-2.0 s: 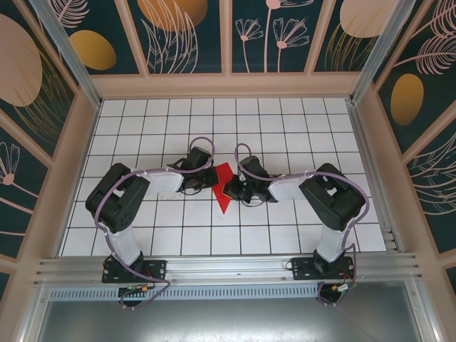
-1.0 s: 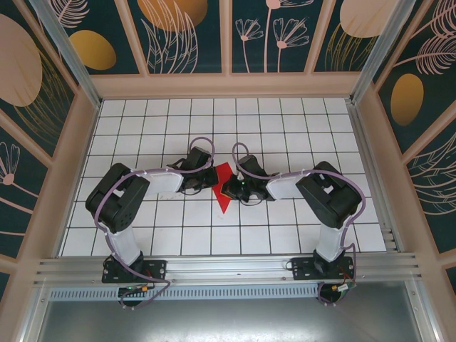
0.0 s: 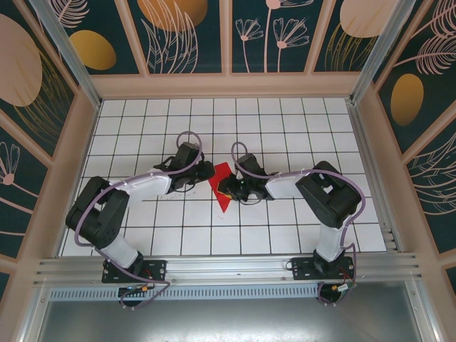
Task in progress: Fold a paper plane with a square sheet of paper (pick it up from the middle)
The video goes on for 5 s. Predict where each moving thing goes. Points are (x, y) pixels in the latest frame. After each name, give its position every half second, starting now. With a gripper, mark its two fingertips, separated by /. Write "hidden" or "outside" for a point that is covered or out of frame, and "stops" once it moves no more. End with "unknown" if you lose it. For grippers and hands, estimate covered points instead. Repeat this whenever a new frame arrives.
robot's left gripper: (205, 173)/(212, 171) (203, 178)/(211, 174) (211, 182)/(216, 180) (214, 189)/(218, 187) (216, 190)/(218, 189) (216, 189)/(217, 189) (215, 188)/(215, 188) (213, 187)/(215, 187) (215, 184)/(216, 184) (216, 193)/(216, 192) (215, 193)/(216, 192)
robot's right gripper: (219, 190)/(223, 193) (217, 189)/(223, 193) (222, 192)/(223, 193) (222, 192)/(222, 192) (222, 192)/(222, 192) (225, 190)/(225, 190) (226, 193)/(226, 193) (226, 193)/(226, 193) (226, 193)/(226, 193) (226, 193)/(226, 193) (221, 203)/(221, 203)

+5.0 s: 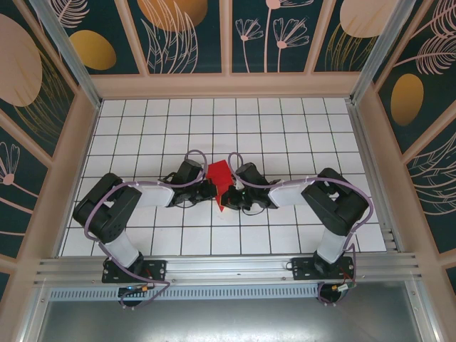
robot's left gripper: (215, 193)/(216, 192) (215, 193)/(216, 192) (215, 193)/(216, 192) (215, 193)/(216, 192) (215, 192)/(216, 192) (214, 189)/(215, 189) (219, 196)/(220, 195) (222, 209)/(222, 208) stops
robot's right gripper: (221, 203)/(221, 203) (222, 206)/(222, 206) (220, 208)/(220, 208) (226, 195)/(226, 195) (229, 183)/(229, 183) (231, 184)/(231, 184) (235, 191)/(235, 191) (235, 191)/(235, 191) (228, 191)/(228, 191) (225, 200)/(225, 200) (236, 189)/(236, 189)

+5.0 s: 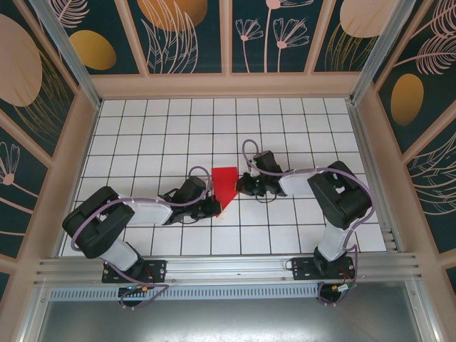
robot's left gripper: (219, 210)/(220, 210) (219, 209)/(219, 209) (217, 210)/(218, 210) (211, 215)/(212, 215) (218, 196)/(220, 196) (218, 194)/(218, 194) (214, 196)/(214, 196) stops
robot's right gripper: (237, 188)/(237, 188) (232, 188)/(232, 188) (226, 194)/(226, 194) (226, 194)/(226, 194) (231, 181)/(237, 185) (238, 184)/(246, 189) (234, 189)/(241, 194) (233, 187)/(239, 192) (233, 187)/(240, 192) (232, 188)/(238, 192) (228, 186)/(232, 189)

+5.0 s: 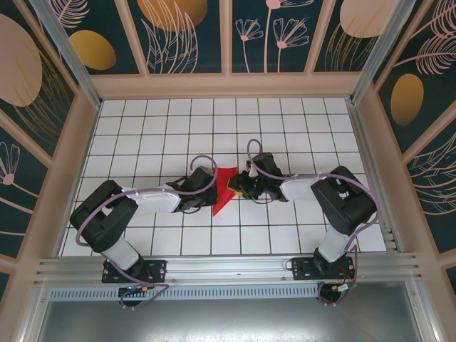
red folded paper: (224, 187) (223, 186) (235, 180) (241, 179) (240, 181) (239, 181) (237, 179) (236, 179) (236, 181) (234, 184) (233, 186)
robot's left gripper: (213, 196)/(214, 196) (209, 191)/(216, 190) (202, 176)/(219, 174) (207, 179)/(224, 186) (217, 182)/(230, 193) (228, 183)/(237, 192) (228, 184)/(235, 191) (229, 185)/(232, 188) (229, 187)/(230, 189) (228, 190)/(230, 191) (226, 193)/(228, 193)
robot's right gripper: (228, 186)/(232, 189) (230, 190)/(230, 190) (238, 178)/(238, 178) (245, 183)/(245, 183) (244, 183)/(244, 183) (242, 183)/(242, 183) (239, 180)/(239, 180) (237, 177)/(242, 184) (242, 166)/(250, 176) (239, 175)/(247, 182) (235, 180)/(241, 185)

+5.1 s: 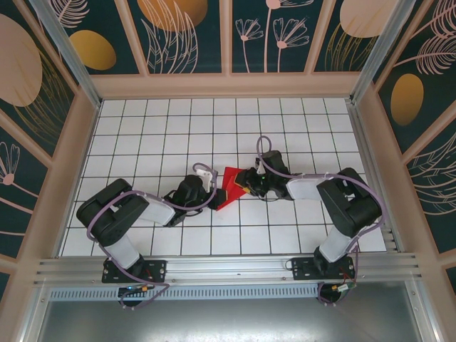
red folded paper: (233, 186) (232, 186) (231, 186) (230, 185) (229, 185) (229, 185) (235, 185) (240, 186) stops
robot's left gripper: (226, 193)/(227, 193) (226, 192)/(228, 193) (226, 194)/(227, 194) (225, 194)/(227, 194) (218, 189)/(223, 189) (221, 192)/(227, 192) (226, 190)/(227, 190) (231, 192)/(232, 192) (235, 197)/(235, 197) (235, 196)/(237, 197) (230, 191)/(236, 192)

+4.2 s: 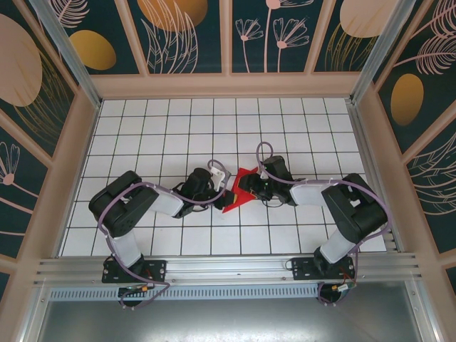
robot's left gripper: (236, 196)/(236, 196) (234, 196)/(237, 197) (228, 187)/(233, 188) (229, 189)/(235, 190) (235, 192)/(237, 193) (237, 194)/(237, 194) (237, 193)/(239, 194) (229, 185)/(233, 186) (234, 192)/(237, 193) stops

